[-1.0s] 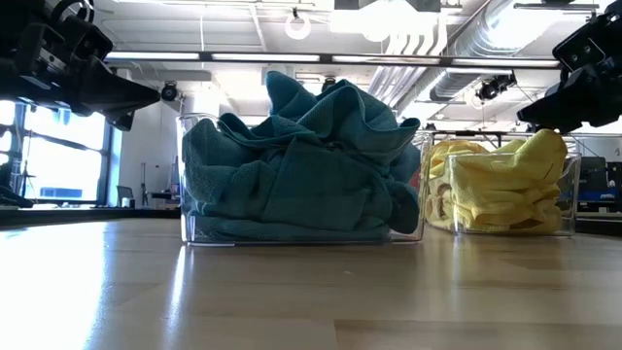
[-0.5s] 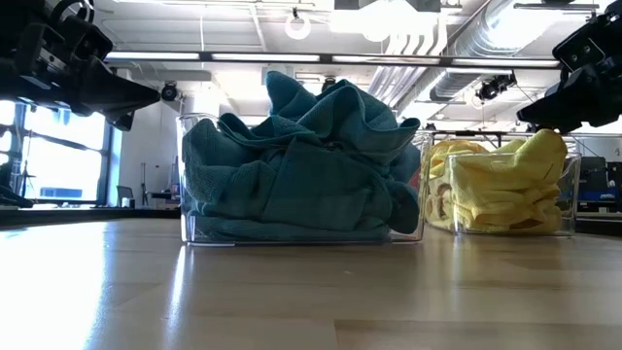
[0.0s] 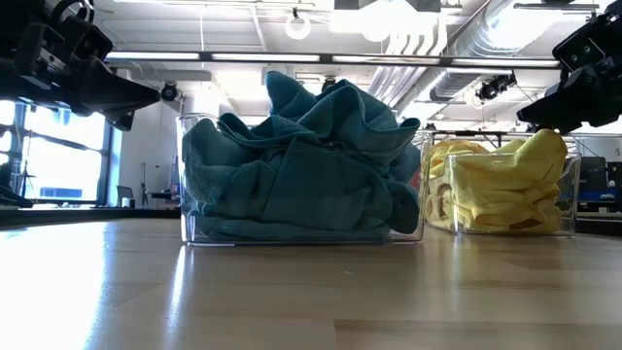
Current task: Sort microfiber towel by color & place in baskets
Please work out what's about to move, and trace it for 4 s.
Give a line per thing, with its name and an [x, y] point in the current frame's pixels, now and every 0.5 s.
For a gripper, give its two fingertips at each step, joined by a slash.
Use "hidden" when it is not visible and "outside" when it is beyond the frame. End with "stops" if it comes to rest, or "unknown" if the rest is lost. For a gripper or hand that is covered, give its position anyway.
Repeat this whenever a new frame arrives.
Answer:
robot's left gripper: [161, 98]/[161, 98] [161, 98]/[161, 98] [161, 98]/[161, 98] [150, 90]/[150, 90] stops

